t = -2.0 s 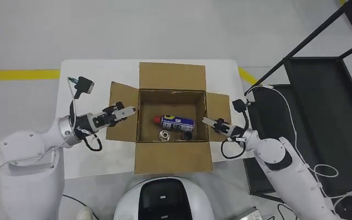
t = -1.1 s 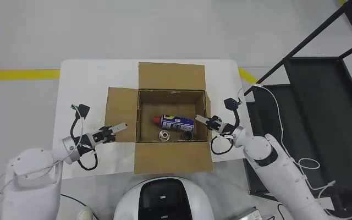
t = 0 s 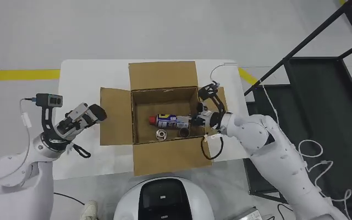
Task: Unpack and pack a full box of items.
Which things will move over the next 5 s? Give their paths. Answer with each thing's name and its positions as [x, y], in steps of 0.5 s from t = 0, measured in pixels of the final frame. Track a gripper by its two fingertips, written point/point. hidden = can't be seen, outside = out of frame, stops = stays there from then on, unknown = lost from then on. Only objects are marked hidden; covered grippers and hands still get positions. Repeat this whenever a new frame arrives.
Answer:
robot's right gripper: [176, 120]/[196, 107] [157, 130]/[176, 113] [157, 130]/[176, 113] [157, 130]/[176, 112] [157, 130]/[176, 112] [157, 130]/[176, 112] [163, 133]/[178, 110] [174, 137]/[176, 108] [172, 134]/[177, 105] [171, 130]/[174, 102] [169, 133]/[171, 106]

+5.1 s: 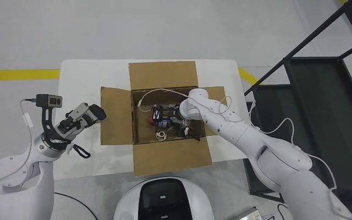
blue spray can with red cap: [171, 121] [171, 121] [169, 118] [167, 114] [164, 112] [163, 112] [163, 112] [194, 105] [238, 99] [242, 101] [248, 102]
robot's right gripper: [169, 133]/[171, 108] [170, 134]/[171, 111] [169, 129]/[169, 114] [165, 123]/[165, 108] [164, 125]/[164, 107] [163, 125]/[163, 106] [163, 125]/[163, 106] [173, 111]/[176, 90] [223, 112]/[236, 93] [223, 112]/[236, 93] [249, 102]/[264, 92]

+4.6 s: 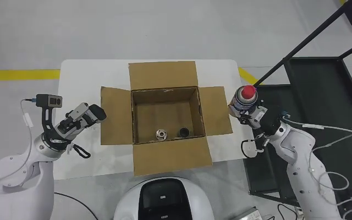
blue spray can with red cap: [243, 101] [250, 103] [256, 105] [256, 106] [256, 108] [250, 107] [244, 109] [242, 111] [242, 112] [241, 114] [240, 118]
robot's right gripper: [226, 109]/[240, 91] [247, 103]/[262, 94] [243, 104]/[257, 97] [244, 104]/[257, 99] [245, 103]/[258, 102] [238, 103]/[252, 102] [233, 105]/[246, 103] [229, 108]/[242, 106] [230, 111]/[244, 107] [228, 113]/[241, 110] [225, 118]/[244, 114]

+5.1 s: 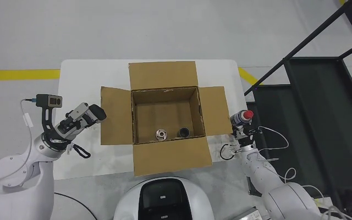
robot's right gripper: [224, 120]/[245, 115] [227, 118]/[251, 111] [234, 112]/[260, 103] [239, 111]/[266, 102] [241, 112]/[271, 98] [241, 112]/[270, 97] [227, 126]/[242, 98] [206, 133]/[214, 98] [205, 131]/[212, 96] [188, 132]/[187, 98] [179, 136]/[175, 105]

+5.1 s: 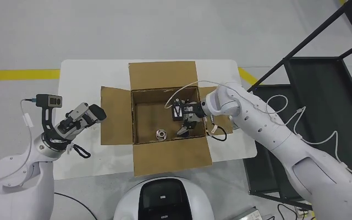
robot's right gripper: [179, 136]/[175, 105] [179, 136]/[175, 105] [179, 136]/[175, 105] [179, 136]/[175, 105] [180, 135]/[176, 104] [186, 136]/[184, 107] [185, 139]/[182, 112] [186, 139]/[183, 112] [186, 133]/[184, 106] [186, 137]/[181, 110] [187, 141]/[182, 114]

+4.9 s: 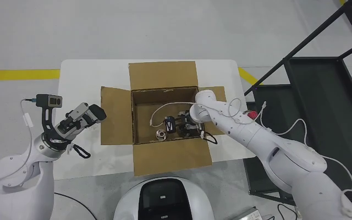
black cylindrical part: [182, 128] [182, 128] [181, 128] [179, 122] [178, 118] [178, 115] [180, 112] [182, 108] [197, 126] [204, 130] [215, 135]
robot's right gripper: [187, 142]/[182, 115] [184, 141]/[179, 115] [183, 138]/[179, 119] [178, 129]/[176, 118] [175, 125]/[172, 112] [174, 125]/[172, 113] [174, 125]/[172, 113] [174, 116]/[172, 103] [189, 139]/[187, 123] [198, 141]/[197, 125] [205, 143]/[205, 127]

